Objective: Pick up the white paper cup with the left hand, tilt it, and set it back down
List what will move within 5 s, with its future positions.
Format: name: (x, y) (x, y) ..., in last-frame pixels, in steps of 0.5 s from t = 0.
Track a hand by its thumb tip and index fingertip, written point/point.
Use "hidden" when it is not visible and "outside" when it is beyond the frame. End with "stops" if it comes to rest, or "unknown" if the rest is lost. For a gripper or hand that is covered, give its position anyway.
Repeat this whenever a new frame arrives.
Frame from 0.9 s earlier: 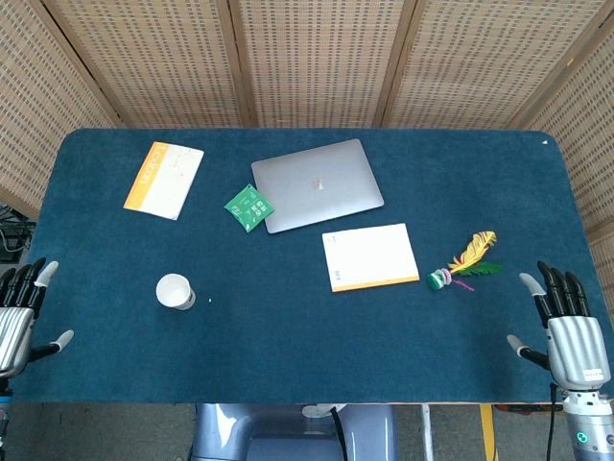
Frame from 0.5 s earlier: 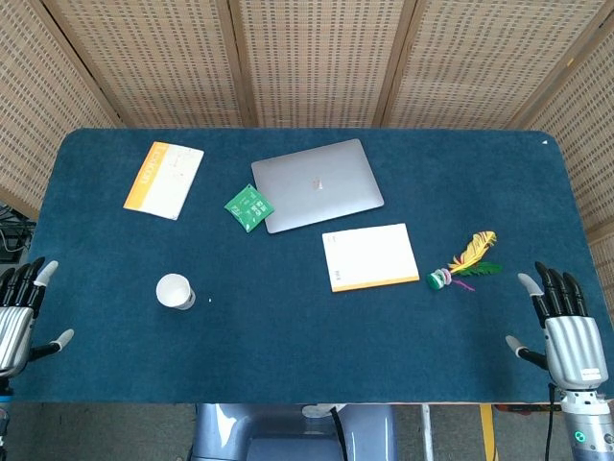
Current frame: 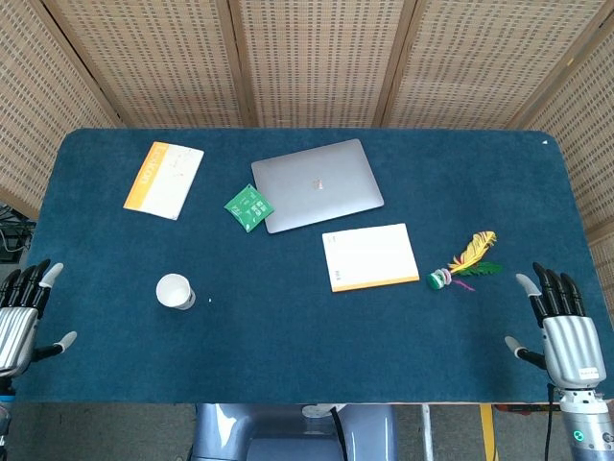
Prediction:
white paper cup: (176, 292) (176, 292) (176, 292) (176, 292) (176, 292) (198, 280) (207, 283) (194, 288) stops
left robot hand: (75, 334)/(60, 266) (106, 321)/(106, 262) (140, 313)/(150, 255) (168, 313)/(182, 261) (175, 310)/(182, 272) (199, 296)/(201, 264) (208, 299)/(210, 269) (186, 304)/(192, 261) (192, 305)/(200, 260) (204, 310)/(211, 272) (209, 304)/(213, 271)
right robot hand: (508, 339)/(518, 277) (508, 340)/(519, 277) (516, 336)/(532, 272) (524, 334)/(545, 269) (525, 333)/(547, 268) (522, 333)/(544, 268) stops

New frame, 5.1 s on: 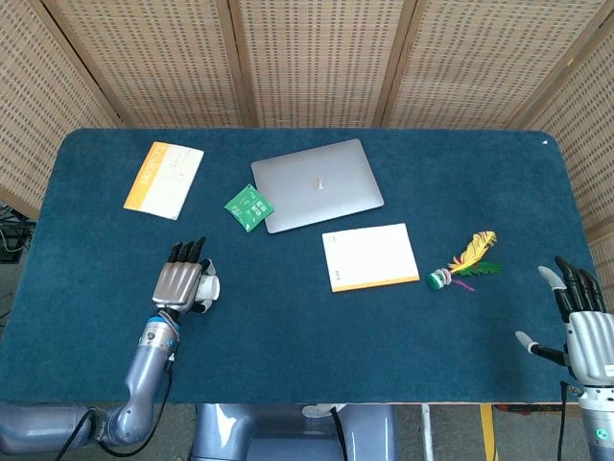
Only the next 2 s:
left robot hand: (210, 303)/(213, 271) (219, 293)/(218, 263) (207, 307)/(209, 278) (183, 309)/(179, 261) (165, 303)/(149, 240)
right robot hand: (518, 334)/(540, 268) (512, 335)/(531, 270) (510, 336)/(529, 271) (508, 337)/(525, 273) (506, 337)/(521, 273)

